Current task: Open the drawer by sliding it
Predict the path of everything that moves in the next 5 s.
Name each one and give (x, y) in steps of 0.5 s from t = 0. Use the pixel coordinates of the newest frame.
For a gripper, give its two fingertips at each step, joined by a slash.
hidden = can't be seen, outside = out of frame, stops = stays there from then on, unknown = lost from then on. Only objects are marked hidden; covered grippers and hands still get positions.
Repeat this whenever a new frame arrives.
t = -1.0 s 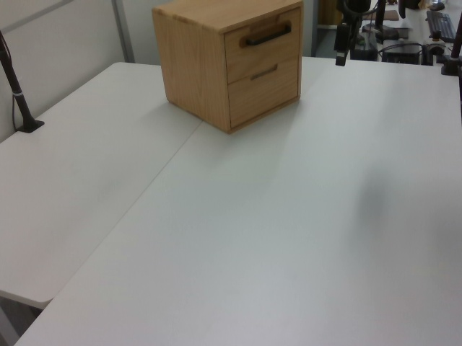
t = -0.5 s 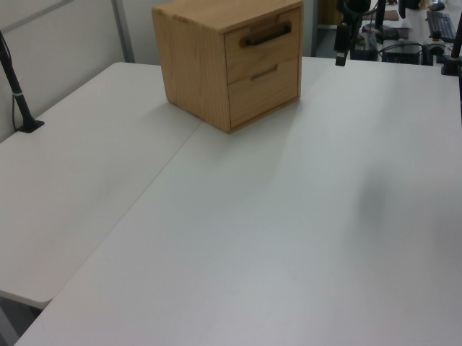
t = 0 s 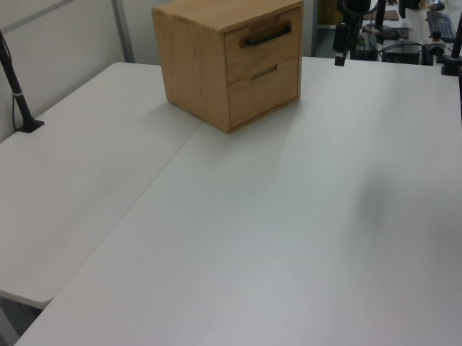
wooden drawer with black handle: (263, 45) (263, 45) (263, 45) (263, 45) (263, 45) (263, 45) (263, 45) (264, 46) (268, 49) (276, 54) (279, 58)
gripper: (350, 50)/(340, 65) (353, 46)/(334, 58) (337, 48)/(303, 40) (312, 35)/(287, 19) (288, 28)/(274, 13) (278, 40)/(269, 31) (276, 45)/(267, 36) (273, 42)/(269, 38) (286, 46)/(281, 43) (302, 54)/(297, 52) (310, 57)/(305, 56)

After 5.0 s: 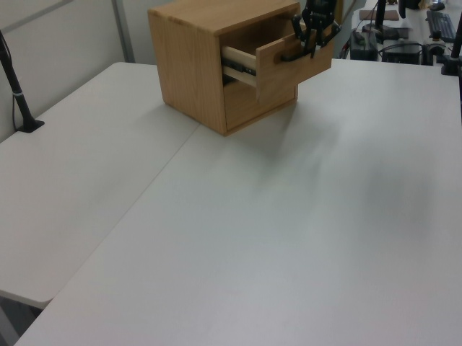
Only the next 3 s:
wooden drawer with black handle: (279, 58) (282, 60) (286, 62) stops
gripper: (310, 57)/(305, 56) (317, 59)/(311, 58) (325, 62)/(319, 61) (327, 65)/(319, 64) (339, 65)/(306, 64) (349, 45)/(316, 47) (352, 39)/(328, 47)

